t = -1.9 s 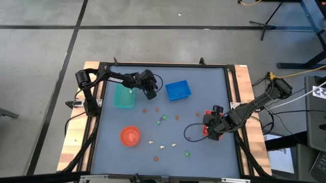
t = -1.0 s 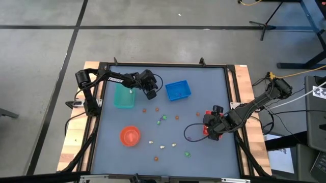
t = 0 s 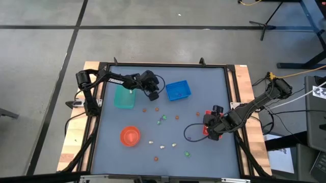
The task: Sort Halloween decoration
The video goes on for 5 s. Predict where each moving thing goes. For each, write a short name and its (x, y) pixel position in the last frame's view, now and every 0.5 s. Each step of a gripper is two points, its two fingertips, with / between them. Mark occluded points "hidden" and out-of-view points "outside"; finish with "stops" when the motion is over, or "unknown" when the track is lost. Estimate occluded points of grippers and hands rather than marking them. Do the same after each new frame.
purple Halloween figurine: hidden hidden (169, 91) (174, 93) (178, 95) stops
robot's left gripper: (159, 89)/(159, 89) (162, 84)/(162, 84) (169, 92)/(169, 92) (171, 90)/(172, 91) (170, 85)/(171, 89) (167, 76)/(168, 81) (157, 77)/(157, 81) (152, 83)/(151, 88) (151, 86)/(150, 90) stops
robot's right gripper: (207, 127)/(208, 119) (207, 127)/(208, 119) (207, 127)/(208, 119) (207, 127)/(208, 119) (206, 127)/(208, 120) (203, 121)/(205, 113) (199, 123)/(201, 115) stops

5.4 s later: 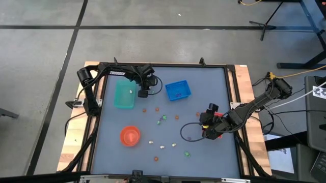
robot's left gripper: (150, 88)/(150, 89) (150, 84)/(150, 86) (144, 86)/(144, 87) (127, 91)/(127, 92) (126, 88)/(127, 91) (144, 83)/(146, 86) (155, 82)/(157, 86) (155, 87)/(157, 91) (154, 90)/(156, 93) stops

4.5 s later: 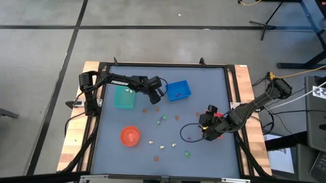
robot's left gripper: (154, 90)/(156, 93) (155, 91)/(155, 92) (155, 91)/(155, 92) (159, 91)/(160, 92) (177, 97)/(177, 98) (183, 103)/(183, 104) (184, 105)/(184, 106) stops
robot's right gripper: (198, 126)/(200, 118) (198, 126)/(200, 118) (198, 126)/(200, 118) (196, 121)/(198, 114) (190, 112)/(194, 105) (186, 110)/(190, 102) (183, 111)/(187, 103) (182, 112)/(186, 103) (181, 114)/(185, 105) (181, 114)/(185, 105) (182, 111)/(184, 107)

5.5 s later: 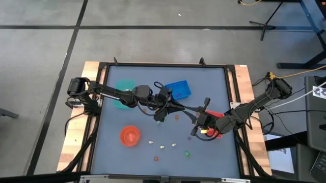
robot's left gripper: (184, 107)/(184, 108) (184, 107)/(184, 108) (184, 106)/(183, 110) (183, 108)/(183, 113) (178, 113)/(178, 117) (176, 114)/(176, 118) (175, 120)/(175, 124) (175, 121)/(174, 126) (164, 137)/(162, 142) (155, 139)/(153, 144) (153, 140)/(152, 145)
robot's right gripper: (183, 110)/(184, 108) (183, 111)/(184, 108) (183, 110)/(184, 108) (183, 117)/(184, 115) (198, 126)/(198, 124) (209, 128)/(209, 126) (209, 128)/(210, 126) (209, 130)/(210, 124) stops

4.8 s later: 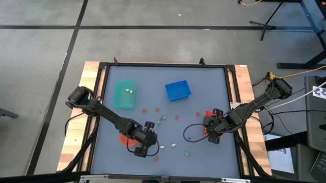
robot's left gripper: (154, 140)/(152, 145) (152, 141)/(151, 146) (152, 142)/(151, 146) (152, 143)/(151, 144) (152, 143)/(151, 144) (156, 136)/(156, 137) (137, 102)/(138, 104) (127, 91)/(127, 92) (125, 87)/(125, 89) (124, 86)/(126, 89) (139, 90)/(141, 94)

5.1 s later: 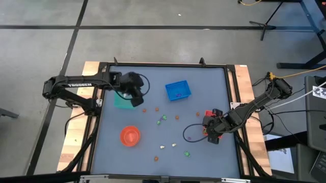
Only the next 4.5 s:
robot's left gripper: (142, 90)/(144, 95) (159, 101)/(159, 107) (159, 107)/(159, 113) stops

